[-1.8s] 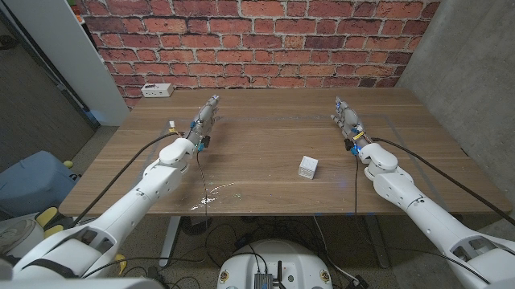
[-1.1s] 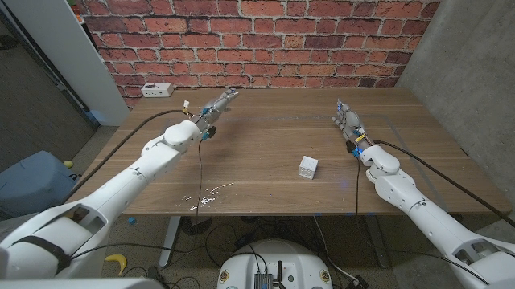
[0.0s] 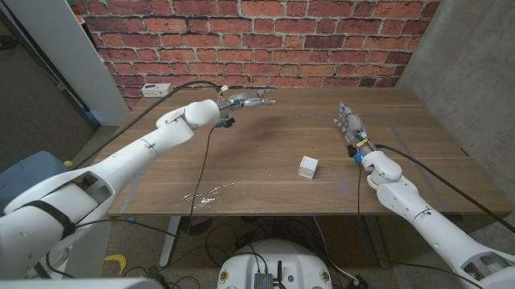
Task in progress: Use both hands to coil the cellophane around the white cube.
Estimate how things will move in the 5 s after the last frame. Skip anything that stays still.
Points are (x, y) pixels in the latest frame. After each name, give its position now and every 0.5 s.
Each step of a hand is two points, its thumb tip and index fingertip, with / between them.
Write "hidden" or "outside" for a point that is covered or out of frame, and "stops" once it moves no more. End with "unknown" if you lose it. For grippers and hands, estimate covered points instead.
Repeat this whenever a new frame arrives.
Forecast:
left robot hand: (275, 102)/(274, 92) (287, 110)/(288, 97) (298, 119)/(303, 102) (304, 128)/(314, 112) (308, 141)/(322, 124) (307, 152)/(323, 136) (303, 159)/(323, 146) (301, 163)/(324, 151) (299, 166)/(323, 156) (297, 167)/(321, 164) (296, 168)/(318, 169)
right robot hand: (335, 120)/(341, 103) (337, 121)/(343, 104) (338, 122)/(345, 105) (340, 123)/(346, 107) (342, 125)/(348, 109) (344, 128)/(351, 112) (347, 132)/(353, 116) (349, 134)/(356, 118) stops

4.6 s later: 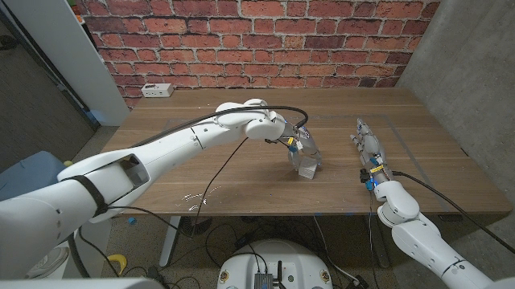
white cube: (308, 167) (306, 167) (305, 165) (304, 154) (299, 142) (287, 136) (274, 133) (260, 134) (247, 135) (237, 137) (232, 137)
left robot hand: (297, 168)/(320, 165) (296, 168)/(317, 169) (295, 166)/(315, 167) (294, 156)/(313, 155) (289, 146)/(307, 144) (278, 140)/(295, 137) (266, 138)/(282, 134) (253, 137)/(268, 132) (241, 138)/(255, 132) (230, 139)/(245, 133) (225, 140)/(240, 133)
right robot hand: (351, 136)/(358, 120) (351, 135)/(358, 119) (351, 135)/(357, 119) (350, 134)/(357, 117) (350, 132)/(357, 116) (351, 130)/(357, 114) (351, 129)/(356, 112) (350, 127)/(355, 110) (349, 125)/(354, 108) stops

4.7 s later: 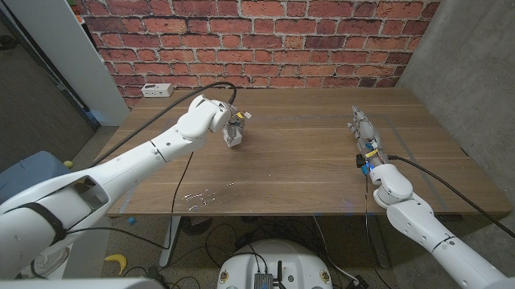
left robot hand: (226, 140)/(241, 133) (224, 140)/(239, 132) (223, 140)/(237, 131) (222, 140)/(236, 130) (228, 140)/(240, 127) (248, 146)/(248, 123) (253, 153)/(251, 133) (256, 158)/(252, 141) (256, 161)/(248, 147) (254, 161)/(242, 148) (254, 161)/(241, 149)
right robot hand: (348, 124)/(353, 107) (347, 123)/(353, 106) (347, 122)/(352, 105) (347, 122)/(351, 105) (348, 126)/(349, 110) (347, 131)/(342, 117) (337, 134)/(337, 123) (327, 138)/(331, 129) (319, 145)/(323, 134) (311, 149)/(316, 139) (306, 155)/(312, 143)

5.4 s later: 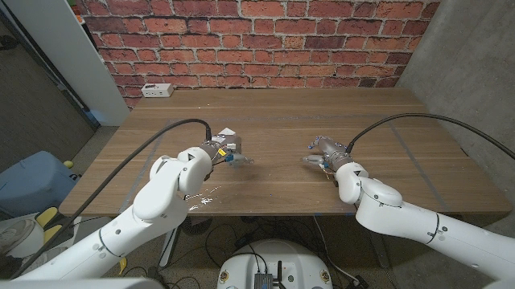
clear cellophane sheet: (266, 153) (266, 153) (266, 153) (266, 153) (265, 151) (263, 150) (261, 147) (260, 145) (260, 143) stops
left robot hand: (253, 161)/(240, 149) (253, 160)/(240, 149) (253, 160)/(239, 149) (252, 160)/(238, 150) (251, 161)/(238, 150) (254, 165)/(243, 151) (256, 171)/(244, 149) (250, 174)/(246, 151) (242, 172)/(244, 150) (236, 168)/(238, 147) (229, 165)/(233, 143)
right robot hand: (303, 160)/(309, 147) (301, 166)/(306, 153) (298, 169)/(302, 158) (296, 167)/(298, 160) (296, 163)/(296, 159) (294, 157)/(292, 153) (290, 144)/(289, 139) (288, 133)/(288, 128) (291, 128)/(291, 123) (296, 125)/(297, 119) (302, 121)/(303, 116)

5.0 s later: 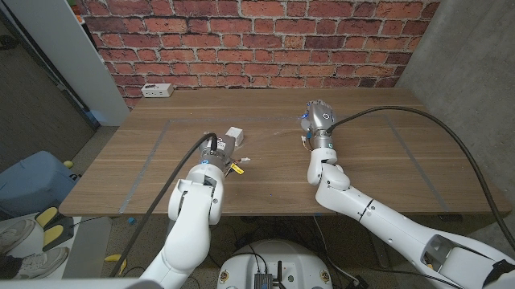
white cube: (235, 136) (235, 137) (234, 138) (233, 138) (232, 138) (231, 137) (229, 135) (223, 135) stops
clear cellophane sheet: (261, 140) (258, 139) (255, 138) (250, 136) (246, 134) (244, 133) (240, 133) (237, 132) stops
left robot hand: (229, 165)/(233, 143) (223, 154)/(220, 135) (218, 144)/(207, 126) (209, 136)/(195, 120) (201, 131)/(188, 115) (196, 124)/(183, 109) (192, 120)/(181, 105) (190, 118)/(180, 100) (185, 116)/(174, 99) (180, 114)/(166, 98) (175, 114)/(158, 98)
right robot hand: (302, 121)/(303, 116) (294, 116)/(296, 110) (287, 110)/(288, 104) (278, 105)/(278, 100) (270, 100)/(268, 96) (264, 96)/(261, 93) (257, 95)/(255, 90) (254, 99)/(254, 94) (256, 96)/(257, 90) (260, 92)/(260, 83) (261, 94)/(259, 84)

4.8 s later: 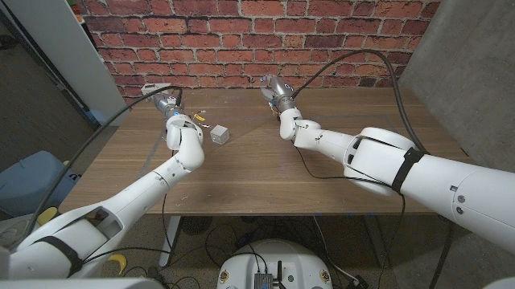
left robot hand: (177, 113)/(161, 98) (173, 114)/(153, 99) (170, 115)/(148, 99) (168, 116)/(146, 99) (164, 116)/(144, 98) (164, 119)/(145, 104) (165, 123)/(148, 111) (168, 128)/(151, 119) (172, 135)/(154, 127) (176, 142)/(158, 135) (180, 148)/(166, 138)
right robot hand: (262, 89)/(262, 79) (260, 102)/(256, 91) (257, 114)/(247, 101) (253, 124)/(239, 109) (251, 129)/(236, 116) (249, 131)/(235, 117) (247, 131)/(233, 117) (246, 132)/(233, 118) (246, 133)/(233, 119) (246, 133)/(233, 121) (246, 133)/(236, 125)

